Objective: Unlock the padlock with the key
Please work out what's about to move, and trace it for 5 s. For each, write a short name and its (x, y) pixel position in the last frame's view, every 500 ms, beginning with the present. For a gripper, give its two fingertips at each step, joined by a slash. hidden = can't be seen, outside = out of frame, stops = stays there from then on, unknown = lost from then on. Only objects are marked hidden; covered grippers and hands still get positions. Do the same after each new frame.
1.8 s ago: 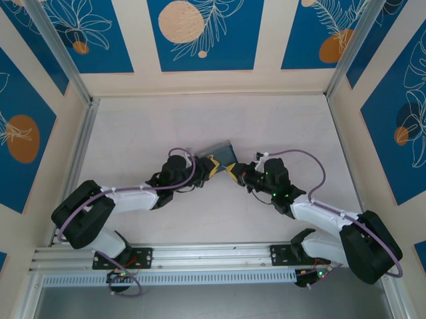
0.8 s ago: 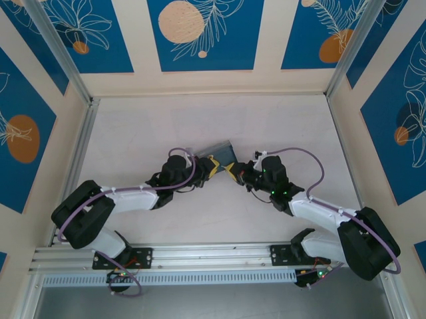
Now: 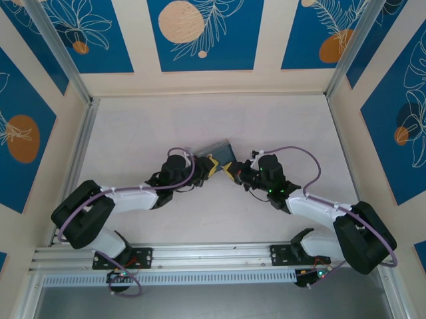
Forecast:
blue painted tin box: (212, 159) (212, 158) (211, 158) (211, 158) (211, 161) (210, 166) (210, 169) (210, 169) (210, 169) (209, 168) (206, 165)
small blue padlock: (216, 161) (216, 161) (215, 161) (214, 161) (213, 164) (211, 167) (211, 169) (211, 169) (211, 169) (210, 169) (208, 166)
small silver keys: (223, 167) (222, 167) (222, 167) (221, 166) (222, 169) (220, 176) (219, 179) (218, 180) (217, 180) (216, 178) (214, 175)
robot's left gripper: (216, 164)/(216, 163) (216, 164)/(216, 163) (216, 164)/(216, 163) (215, 163)/(215, 162) (213, 167)/(213, 167) (211, 171)/(211, 170) stops
robot's right gripper: (225, 168)/(225, 168) (225, 167)/(225, 167) (225, 166)/(225, 167) (222, 167)/(222, 167) (229, 166)/(230, 167) (230, 176)/(230, 176) (223, 180)/(224, 180) (221, 180)/(221, 180) (219, 178)/(219, 178) (218, 177)/(219, 178) (216, 174)/(216, 175)

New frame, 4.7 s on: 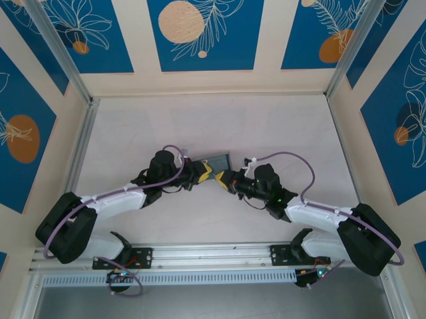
blue painted tin box: (208, 167) (204, 163) (202, 161) (201, 161) (199, 164) (198, 166) (198, 166) (199, 167) (200, 168) (199, 170) (196, 167)
small blue padlock: (210, 168) (206, 164) (205, 163) (204, 163) (203, 166) (202, 167) stops
small silver keys: (216, 177) (212, 173) (211, 170) (211, 169) (210, 172) (208, 174) (208, 175) (209, 176) (210, 177) (208, 178) (206, 176)
robot's left gripper: (210, 171)/(210, 170) (208, 167)/(208, 167) (206, 165)/(206, 164) (207, 166)/(207, 165) (204, 170)/(204, 169) (203, 171)/(203, 170) (203, 170)/(203, 169) (204, 171)/(204, 170) (204, 172)/(204, 172) (203, 173)/(203, 173) (201, 171)/(201, 170)
robot's right gripper: (217, 177)/(218, 177) (215, 172)/(215, 173) (212, 169)/(212, 169) (216, 166)/(216, 166) (212, 170)/(212, 170) (211, 173)/(211, 174) (209, 176)/(209, 176) (212, 175)/(212, 175) (214, 174)/(214, 175) (211, 176)/(211, 176) (205, 172)/(205, 172)

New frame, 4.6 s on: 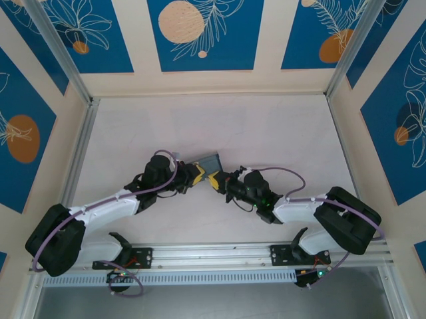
small blue padlock: (202, 171) (200, 169) (199, 170) (200, 179) (203, 179) (205, 179) (207, 180) (207, 180) (209, 184) stops
small silver keys: (208, 178) (205, 176) (203, 176) (204, 184) hidden hidden hidden hidden (214, 193) stops
robot's left gripper: (203, 173)/(203, 173) (200, 170)/(200, 170) (200, 172)/(200, 172) (198, 181)/(199, 180) (203, 179)/(203, 179) (207, 179)/(207, 178) (207, 178)/(208, 178) (208, 177)/(208, 177) (203, 187)/(208, 184) (192, 188)/(205, 180) (181, 181)/(198, 172)
robot's right gripper: (210, 176)/(210, 176) (205, 171)/(205, 172) (206, 170)/(206, 173) (220, 169)/(227, 180) (214, 186)/(225, 184) (212, 190)/(222, 185) (209, 184)/(217, 180) (208, 183)/(217, 179) (218, 189)/(234, 187) (212, 188)/(227, 192) (203, 168)/(217, 174)

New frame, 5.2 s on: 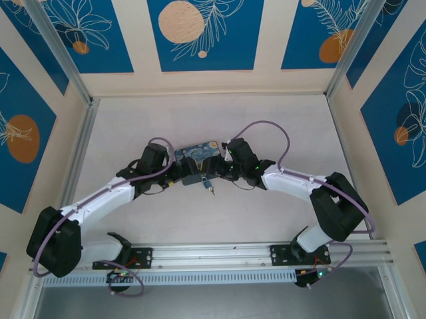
small blue padlock: (207, 183) (207, 183) (208, 183) (208, 183) (208, 183) (208, 182) (208, 182) (210, 182) (213, 181) (217, 180) (224, 179)
small silver keys: (212, 191) (212, 191) (213, 191) (210, 192) (207, 192) (206, 191) (205, 190) (206, 189) (209, 188) (212, 186) (216, 182)
robot's left gripper: (178, 178)/(195, 168) (170, 165)/(189, 156) (162, 161)/(182, 152) (161, 161)/(180, 152) (161, 165)/(181, 156) (162, 170)/(181, 162) (165, 176)/(185, 169) (167, 172)/(188, 165) (171, 176)/(192, 170) stops
robot's right gripper: (203, 167)/(216, 170) (207, 182)/(216, 182) (203, 186)/(212, 185) (208, 186)/(209, 186) (209, 186)/(210, 186) (209, 186)/(209, 186) (205, 183)/(205, 183) (214, 187)/(215, 187) (215, 186)/(215, 186) (217, 181)/(217, 181) (225, 168)/(225, 169)

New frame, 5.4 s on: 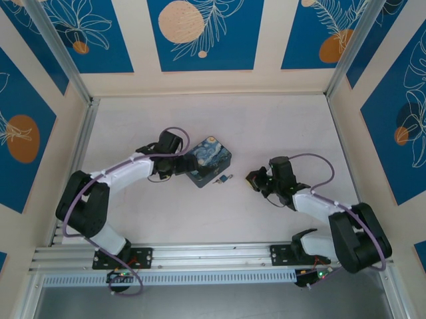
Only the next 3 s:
blue painted tin box: (207, 161) (207, 161) (202, 158) (198, 154) stops
robot's left gripper: (173, 173)/(194, 167) (168, 164)/(190, 159) (160, 156)/(182, 150) (130, 144)/(157, 140) (113, 150)/(139, 147) (124, 155)/(147, 156) (129, 152)/(151, 154)
robot's right gripper: (246, 178)/(246, 178) (234, 177)/(236, 179) (201, 165)/(202, 165) (228, 134)/(243, 145) (275, 138)/(298, 147) (279, 154)/(302, 159) (272, 150)/(293, 151)

